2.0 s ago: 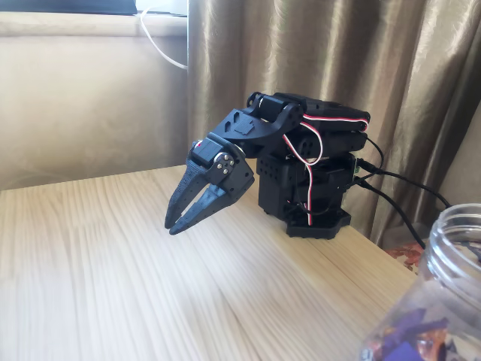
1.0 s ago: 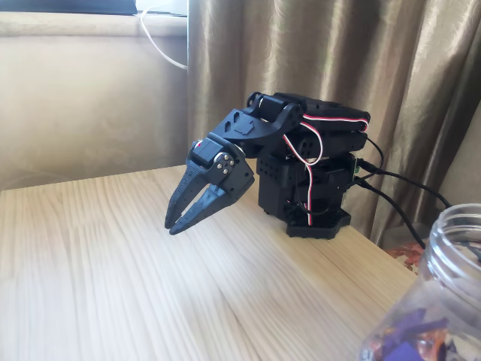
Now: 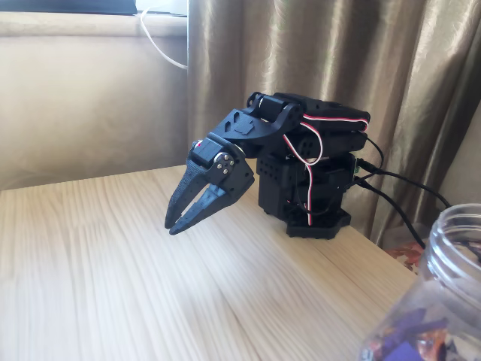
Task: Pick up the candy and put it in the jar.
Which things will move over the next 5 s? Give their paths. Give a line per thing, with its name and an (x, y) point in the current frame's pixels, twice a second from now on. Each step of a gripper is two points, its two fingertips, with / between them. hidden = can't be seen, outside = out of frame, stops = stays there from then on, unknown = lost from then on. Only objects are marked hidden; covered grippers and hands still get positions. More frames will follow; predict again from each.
purple and orange wrapped candy: hidden (114, 309) (114, 309) (114, 309) (114, 309) (114, 309) (114, 309) (114, 309) (107, 305) (107, 308) (101, 311)
black robot gripper: (168, 227)/(171, 233) (168, 227)/(171, 233) (168, 227)/(171, 233) (172, 220)/(175, 226) (144, 217)/(163, 224) (109, 248)/(135, 246) (97, 287)/(124, 272) (102, 313)/(128, 291) (110, 308)/(122, 298) (116, 304)/(126, 295) (89, 326)/(113, 303)

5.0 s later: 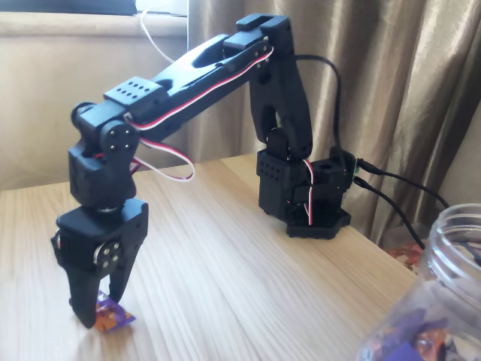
purple and orange wrapped candy: (101, 311) (103, 306) (101, 270) (186, 210) (329, 135) (455, 89) hidden (475, 187) (470, 202) hidden hidden
black robot gripper: (89, 326)/(113, 303) (90, 318)/(108, 298) (87, 280)/(108, 261) (177, 218)/(185, 202) (330, 139)/(315, 129) (473, 93)/(431, 83) outside outside (472, 198)/(463, 183) (369, 179)/(361, 176) (105, 150)/(111, 156)

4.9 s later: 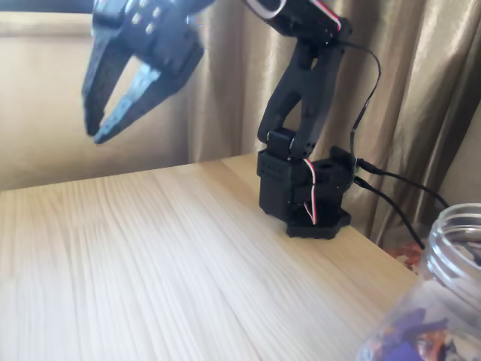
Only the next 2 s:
black robot gripper: (91, 135)/(97, 142) (161, 210)/(165, 214) (171, 219)/(175, 223) stops

